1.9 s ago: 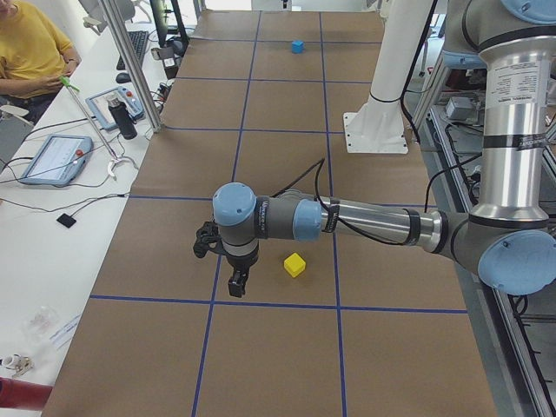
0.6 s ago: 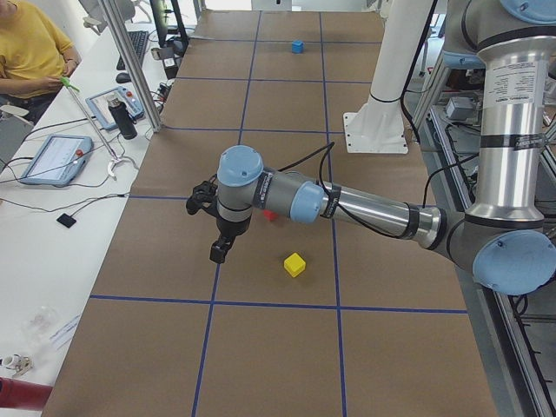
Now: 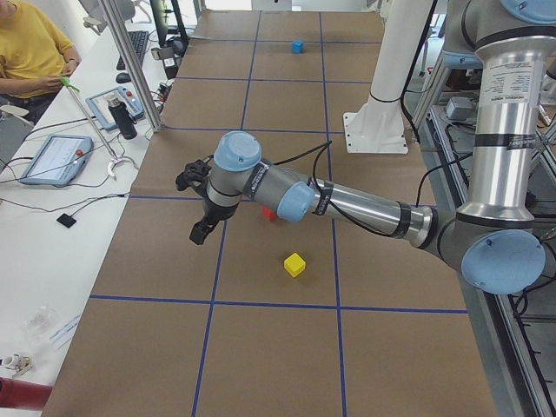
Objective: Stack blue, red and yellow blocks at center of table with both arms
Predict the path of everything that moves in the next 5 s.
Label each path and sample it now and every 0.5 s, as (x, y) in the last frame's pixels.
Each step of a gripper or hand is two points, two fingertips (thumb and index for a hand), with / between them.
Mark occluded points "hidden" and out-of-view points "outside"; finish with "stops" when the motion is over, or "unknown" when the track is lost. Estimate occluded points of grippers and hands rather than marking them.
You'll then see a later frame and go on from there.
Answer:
blue block: (297, 47) (297, 47) (297, 47) (297, 47) (297, 47) (295, 49) (292, 51) (289, 54) (276, 66) (264, 81) (259, 109)
robot's right gripper: (276, 6)/(273, 0) (283, 19)/(282, 14) (284, 35)/(286, 29) (288, 42)/(293, 35) (290, 47)/(296, 41) (292, 52)/(298, 45) (294, 53)/(297, 49) (286, 59)/(287, 55) (269, 75)/(269, 70) (257, 97)/(257, 91) (253, 121)/(254, 114)

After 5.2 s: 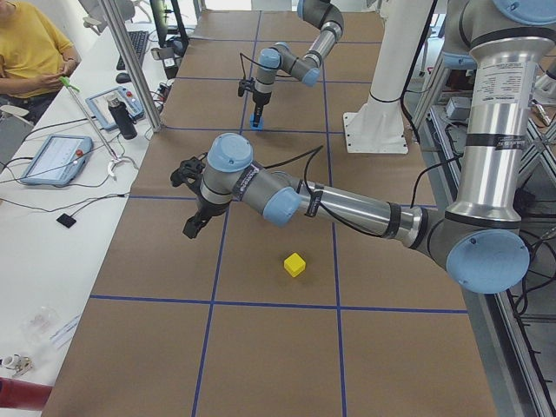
red block: hidden hidden hidden hidden hidden hidden (271, 211) (272, 211) (273, 211) (273, 210) (266, 185)
robot's left gripper: (193, 235)/(215, 214) (193, 235)/(215, 215) (193, 235)/(214, 214) (194, 233)/(214, 211) (207, 218)/(227, 199) (231, 211)/(251, 195) (250, 210)/(269, 197) (261, 210)/(279, 197) (264, 215)/(281, 202) (267, 214)/(279, 205) (263, 198)/(273, 190)
robot's right gripper: (256, 127)/(257, 120) (260, 131)/(261, 124) (260, 132)/(262, 121) (246, 115)/(249, 104) (229, 72)/(231, 64) (235, 35)/(234, 27) (256, 12)/(252, 5) (265, 7)/outside (267, 7)/(263, 0) (268, 7)/(264, 0) (271, 8)/(268, 1)

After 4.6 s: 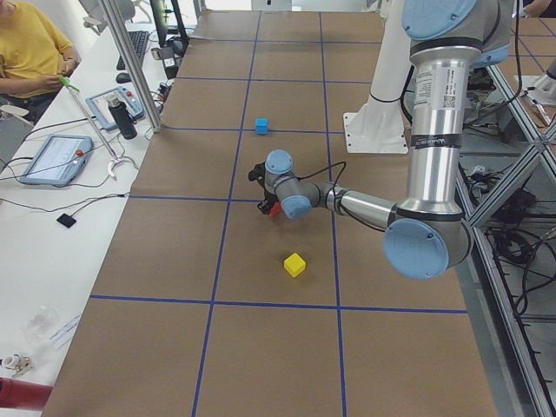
red block: (273, 209) (265, 182) (258, 154) (261, 123) (261, 114) stops
robot's left gripper: (267, 213)/(278, 204) (262, 194)/(272, 187) (255, 148)/(262, 140) (263, 123)/(266, 115) (262, 119)/(263, 111) (260, 121)/(261, 113) stops
robot's right gripper: (268, 8)/(264, 0) (272, 8)/(269, 1) (278, 11)/(276, 4) stops

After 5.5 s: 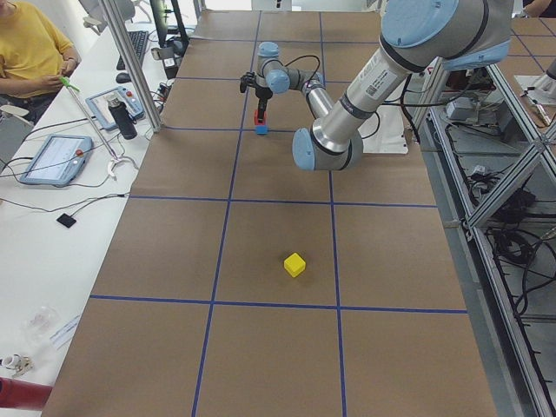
yellow block: (295, 265) (295, 265) (295, 265) (295, 265) (295, 265) (295, 265) (295, 265) (295, 266) (295, 266) (295, 266) (283, 226)
hand on the left: (63, 76)/(67, 82) (36, 42)/(37, 41) (10, 10)/(9, 3) (11, 11)/(9, 3) (11, 11)/(9, 3) (11, 11)/(10, 3) (11, 11)/(10, 3) (11, 11)/(10, 3) (11, 11)/(10, 3) (42, 49)/(45, 53) (53, 62)/(56, 68)
robot's left gripper: (260, 124)/(263, 112) (259, 121)/(263, 109) (253, 126)/(260, 113) (247, 163)/(260, 150) (258, 221)/(274, 205) (273, 266)/(289, 248) (283, 269)/(297, 249) (283, 273)/(296, 253) (286, 272)/(300, 252) (285, 272)/(298, 255) (285, 256)/(294, 246)

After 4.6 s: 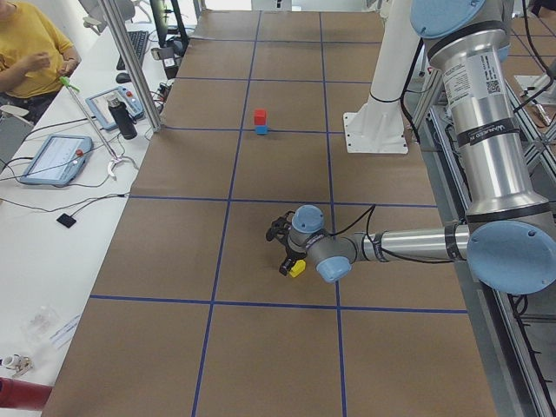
yellow block: (295, 266) (282, 221) (268, 177) (264, 147) (262, 121) (261, 103) (261, 104) stops
hand on the left: (45, 53)/(50, 59) (53, 63)/(57, 69) (62, 73)/(65, 79) stops
robot's left gripper: (285, 272)/(298, 256) (285, 252)/(293, 242) (263, 192)/(269, 182) (259, 132)/(263, 123) (258, 108)/(260, 101) (256, 111)/(258, 103) (256, 113)/(257, 105) stops

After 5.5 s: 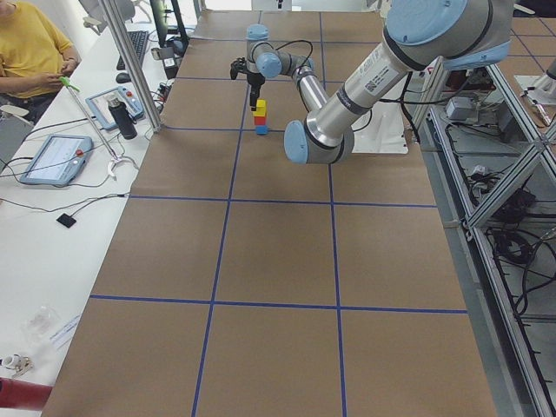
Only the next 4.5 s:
robot's left gripper: (254, 112)/(257, 99) (247, 115)/(255, 102) (223, 162)/(238, 147) (226, 236)/(244, 215) (244, 289)/(257, 261) (247, 302)/(254, 270) stops

